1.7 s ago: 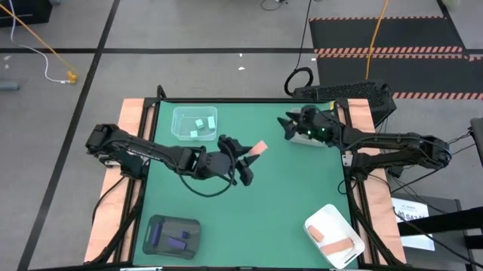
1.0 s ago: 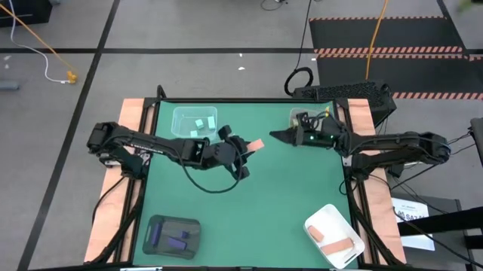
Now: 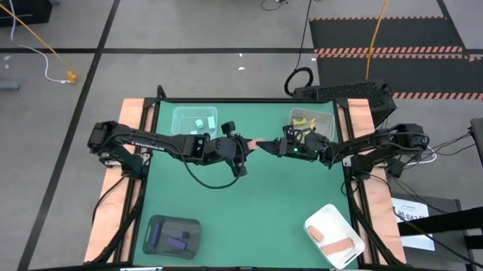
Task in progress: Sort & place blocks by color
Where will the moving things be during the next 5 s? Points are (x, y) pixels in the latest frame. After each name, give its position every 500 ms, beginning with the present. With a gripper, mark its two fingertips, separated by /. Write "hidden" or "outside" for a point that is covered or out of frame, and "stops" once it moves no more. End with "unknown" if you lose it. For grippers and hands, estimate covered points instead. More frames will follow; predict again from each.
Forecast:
pink rectangular block: (255, 144) (255, 141) (264, 132) (271, 136) (277, 161) (300, 203) (334, 228) (325, 227) stops
robot's left gripper: (252, 141)/(254, 148) (251, 137)/(255, 149) (228, 141)/(238, 151) (218, 143)/(228, 151) (219, 145)/(228, 153) (219, 148)/(228, 155) (219, 147)/(228, 155) (219, 147)/(228, 155) (219, 146)/(228, 154) (206, 135)/(214, 145) (196, 131)/(204, 140)
robot's right gripper: (257, 142)/(256, 142) (257, 139)/(257, 139) (264, 130)/(264, 129) (281, 133)/(280, 131) (273, 153)/(273, 152) (298, 198)/(298, 198) (333, 227)/(334, 226) (334, 229)/(336, 226) (316, 219)/(315, 213) (296, 170)/(298, 162) (289, 137)/(294, 130)

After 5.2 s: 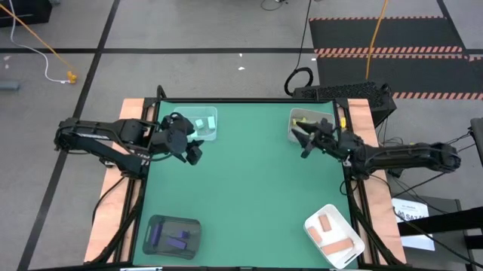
robot's left gripper: (196, 131)/(204, 140) (196, 131)/(204, 140) (196, 131)/(205, 140) (196, 131)/(205, 141) (196, 131)/(204, 141) (197, 130)/(204, 141) (198, 130)/(204, 142) (186, 136)/(193, 145) stops
robot's right gripper: (291, 129)/(295, 123) (298, 127)/(302, 123) (298, 128)/(302, 124) (310, 121)/(313, 117) (335, 110)/(337, 106) (343, 107)/(345, 104) stops

